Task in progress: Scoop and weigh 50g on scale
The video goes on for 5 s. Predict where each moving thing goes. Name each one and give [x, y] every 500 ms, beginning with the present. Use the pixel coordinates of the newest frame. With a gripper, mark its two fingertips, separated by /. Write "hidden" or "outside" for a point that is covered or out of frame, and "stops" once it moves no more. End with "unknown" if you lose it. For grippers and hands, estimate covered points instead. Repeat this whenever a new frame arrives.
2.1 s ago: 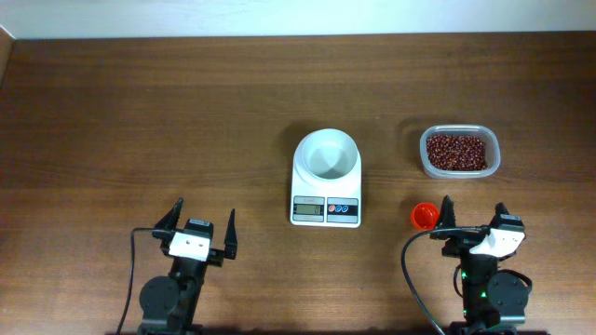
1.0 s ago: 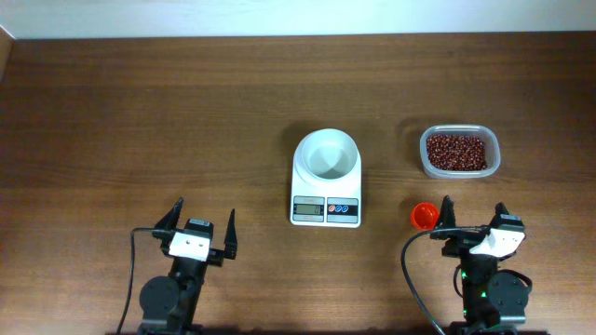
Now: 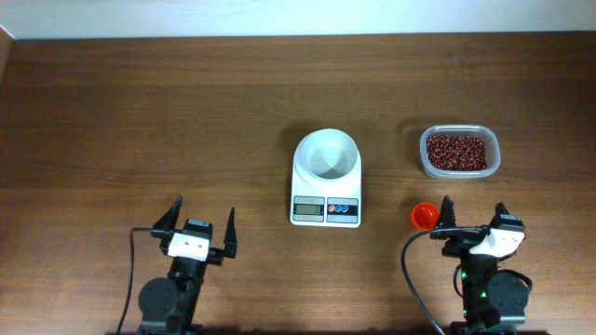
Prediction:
robot's left gripper: [182, 198]/[232, 209] [179, 196]/[231, 206] [174, 200]/[227, 209] [173, 199]/[226, 209] [173, 194]/[226, 204] [170, 193]/[224, 202] [171, 189]/[225, 198] [172, 189]/[226, 199] [173, 186]/[227, 197] [176, 186]/[230, 199] [178, 181]/[230, 185]

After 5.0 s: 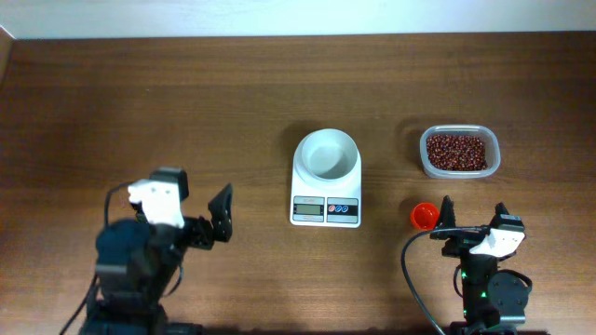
orange measuring scoop: [438, 223] [438, 223] [438, 223] [438, 223] [438, 223] [438, 223] [438, 223] [438, 223] [435, 223] [418, 220] [391, 214]
robot's left gripper: [178, 181]/[229, 187] [190, 180]/[239, 183] [194, 178]/[242, 179] [199, 179]/[245, 177] [205, 185]/[249, 180] [233, 199]/[277, 196] [246, 210]/[291, 203] [255, 210]/[301, 203] [255, 210]/[301, 203] [257, 210]/[299, 203] [259, 212]/[294, 205]
robot's right gripper: [448, 198]/[497, 205] [447, 198]/[496, 204] [391, 226]/[410, 216] [398, 238]/[427, 235] [411, 231]/[451, 239] [415, 227]/[450, 235] [422, 209]/[453, 216] [440, 216]/[453, 219] [434, 211]/[445, 213] [428, 212]/[428, 212] [395, 203]/[395, 203]

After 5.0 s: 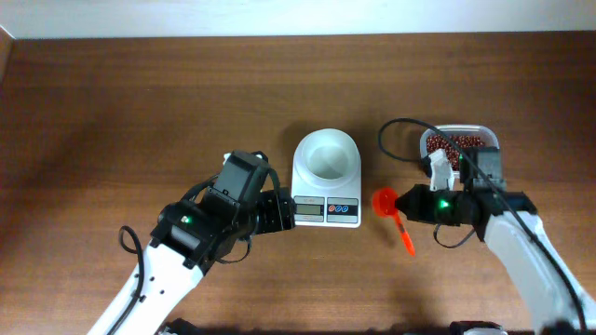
orange measuring scoop: [391, 214] [357, 216] [343, 215] [343, 214] [343, 214] [341, 216] [341, 217] [342, 217] [341, 218] [340, 221] [338, 223]
robot's left gripper: [259, 212]/[294, 205] [260, 210]/[292, 203] [279, 213]/[310, 202] [289, 211]/[324, 200] [296, 215]/[331, 205] [293, 209]/[319, 200] [296, 211]/[323, 203] [299, 214]/[327, 206] [301, 216]/[329, 208] [298, 214]/[326, 206] [301, 212]/[320, 207]
robot's right gripper: [395, 203]/[395, 203] [363, 203]/[363, 203] [348, 205]/[348, 205] [350, 203]/[350, 203] [350, 202]/[350, 202] [346, 206]/[346, 206] [347, 206]/[347, 206] [348, 206]/[348, 206] [349, 207]/[349, 207] [344, 210]/[344, 210] [339, 214]/[340, 214]

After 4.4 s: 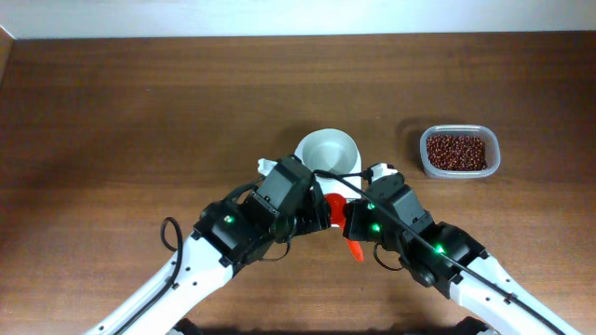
orange measuring scoop: [340, 221] [338, 222] [337, 224] [335, 226] [335, 229] [333, 227] [313, 210] [288, 193] [284, 200] [281, 202] [284, 206]
robot's left gripper: [301, 214]/[329, 206] [300, 212]/[321, 206] [302, 215]/[320, 211] [303, 217]/[313, 215] [307, 217]/[307, 217] [306, 217]/[306, 217] [286, 202]/[286, 202] [256, 206]/[256, 206] [257, 212]/[257, 212] stops
robot's right gripper: [346, 209]/[346, 209] [340, 214]/[340, 214] [338, 213]/[338, 213] [336, 213]/[336, 213] [334, 213]/[334, 213] [331, 212]/[337, 211] [380, 204]/[398, 206] [353, 203]/[365, 201] [312, 217]/[321, 208] stops

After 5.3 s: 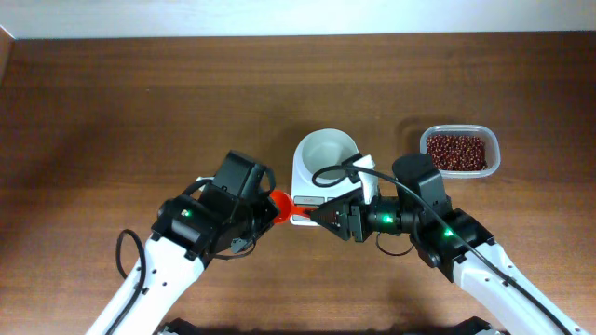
orange measuring scoop: [292, 208] [296, 210] [299, 210] [299, 212] [317, 213] [363, 212] [384, 208] [404, 200] [419, 196] stops
robot's left gripper: [268, 217]/[268, 217] [270, 216]/[270, 216] [273, 218]/[273, 218] [273, 218]/[273, 218] [249, 236]/[278, 208] [261, 221]/[261, 221] [306, 224]/[306, 224] [327, 212]/[327, 212] [333, 208]/[333, 208] stops
robot's right gripper: [312, 215]/[322, 208] [307, 217]/[314, 212] [307, 214]/[311, 211] [309, 213]/[309, 213] [324, 216]/[324, 216] [393, 216]/[393, 216] [395, 215]/[395, 215] [416, 204]/[416, 204] [425, 201]/[425, 201] stops

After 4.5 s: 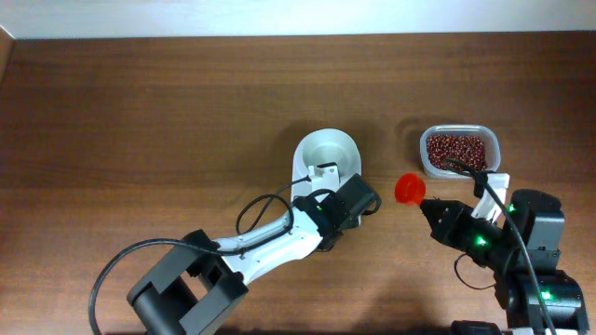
orange measuring scoop: [419, 199] [419, 200] [419, 201] [419, 202] [419, 202] [419, 203] [419, 204] [419, 206] [418, 207] [419, 200] [421, 176]
robot's left gripper: [336, 206]/[336, 206] [336, 206]/[336, 206] [335, 206]/[335, 206] [335, 207]/[335, 207] [335, 207]/[335, 207] [336, 206]/[336, 206] [334, 207]/[334, 207] [334, 206]/[334, 206] [333, 204]/[333, 204] [318, 216]/[318, 216] [277, 186]/[279, 185]
robot's right gripper: [424, 204]/[424, 204] [424, 206]/[424, 206] [424, 206]/[424, 206] [424, 206]/[424, 206] [424, 207]/[424, 207] [424, 207]/[424, 207] [423, 209]/[424, 209] [423, 210]/[423, 210] [423, 212]/[423, 212] [423, 209]/[423, 209] [429, 176]/[429, 176]

